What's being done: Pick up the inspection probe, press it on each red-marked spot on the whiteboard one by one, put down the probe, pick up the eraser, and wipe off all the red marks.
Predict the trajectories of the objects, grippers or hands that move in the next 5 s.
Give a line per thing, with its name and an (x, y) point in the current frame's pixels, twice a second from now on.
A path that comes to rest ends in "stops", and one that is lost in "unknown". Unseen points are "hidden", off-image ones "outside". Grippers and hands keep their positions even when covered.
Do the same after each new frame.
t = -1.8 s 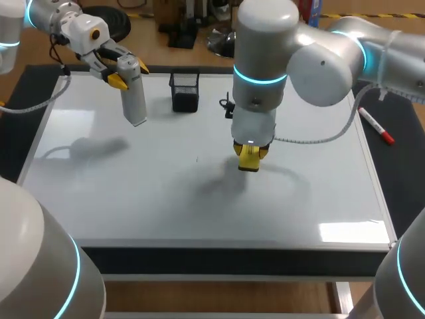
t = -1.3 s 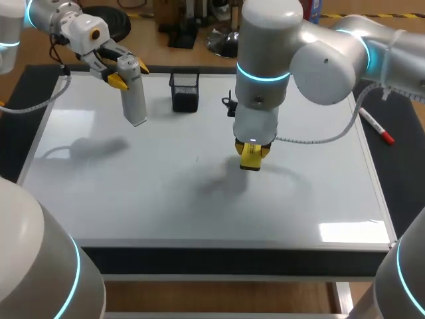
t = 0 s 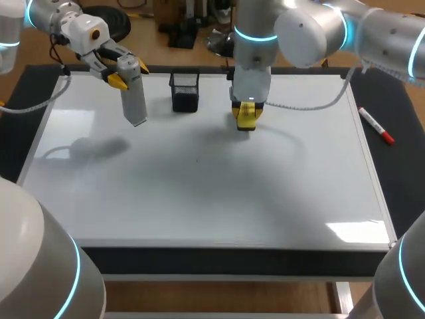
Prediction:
yellow whiteboard eraser: (247, 114) (239, 104) (234, 102) stops
robot's right gripper: (247, 115) (239, 105) (234, 103) (232, 102) (233, 103) (239, 100) (253, 90) (269, 80) (279, 76) stops

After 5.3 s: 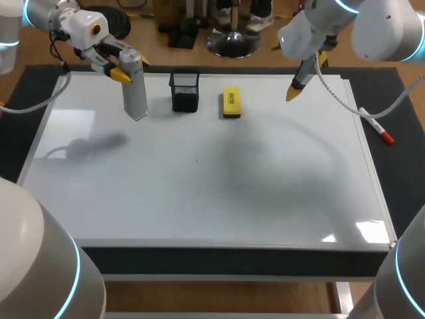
gray inspection probe: (133, 84) (135, 68) (145, 52) (156, 47) (168, 44) (177, 43) (180, 45) (183, 47) (183, 51) (183, 54) (183, 58)
robot's left gripper: (138, 70) (139, 52) (151, 35) (166, 25) (175, 20) (183, 22) (186, 24) (187, 26) (186, 30) (186, 32) (187, 36)

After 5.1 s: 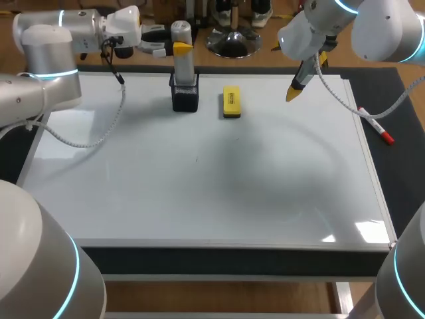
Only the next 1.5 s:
gray inspection probe: (183, 58) (184, 63) (184, 67) (184, 72)
robot's left gripper: (187, 37) (186, 44) (186, 50) (188, 53)

